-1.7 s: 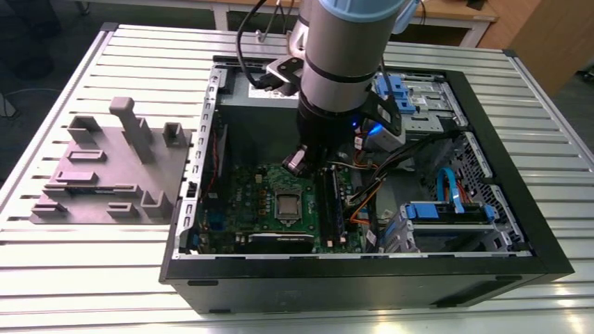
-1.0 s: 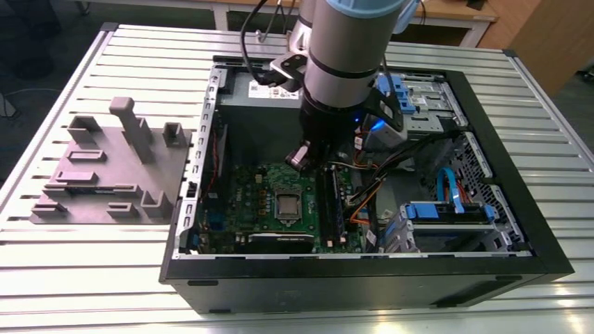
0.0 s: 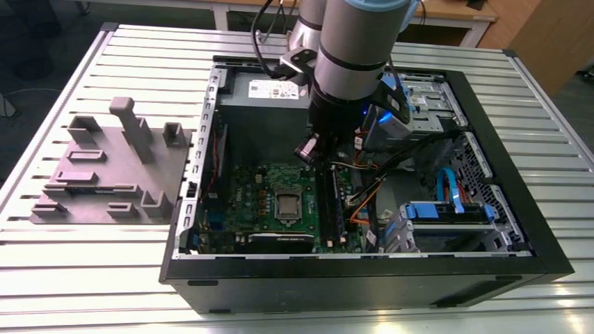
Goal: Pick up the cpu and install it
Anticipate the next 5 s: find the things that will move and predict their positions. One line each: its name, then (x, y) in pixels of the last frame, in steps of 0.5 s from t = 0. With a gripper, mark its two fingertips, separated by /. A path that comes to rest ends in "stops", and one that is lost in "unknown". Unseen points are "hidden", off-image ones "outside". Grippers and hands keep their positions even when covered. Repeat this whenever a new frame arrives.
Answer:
gripper: (322, 169)/(322, 169) (322, 166)/(322, 166) (321, 164)/(321, 164) (317, 163)/(317, 163) (316, 163)/(316, 164) (315, 165)/(315, 165) (314, 170)/(314, 170) (314, 173)/(314, 173) (313, 174)/(313, 174) (313, 175)/(312, 175) (312, 179)/(312, 180)

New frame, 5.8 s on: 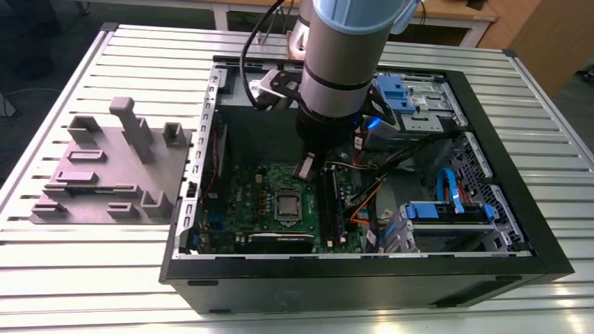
metal CPU socket lever: (303, 181) (303, 182) (303, 183) (303, 185) (303, 186) (303, 187) (303, 188) (303, 189) (303, 191) stops
gripper: (312, 182)/(311, 182) (312, 185)/(312, 185) (312, 187)/(312, 187) (312, 189)/(311, 189) (311, 190)/(311, 190) (310, 191)/(310, 191) (309, 193)/(309, 193) (308, 197)/(308, 197) (308, 200)/(308, 200) (308, 203)/(308, 203) (308, 206)/(308, 206)

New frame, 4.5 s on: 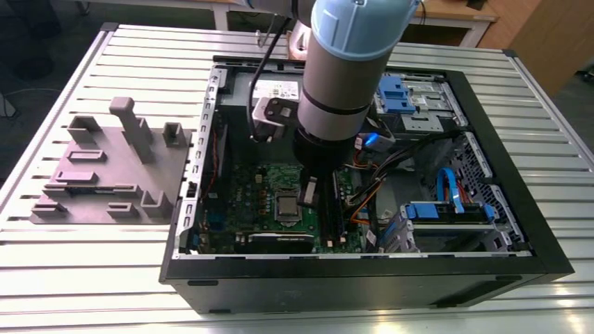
gripper: (308, 203)/(308, 203) (308, 206)/(308, 206) (308, 209)/(308, 209) (308, 210)/(308, 210) (308, 212)/(308, 212) (309, 213)/(309, 213) (308, 214)/(308, 214) stops

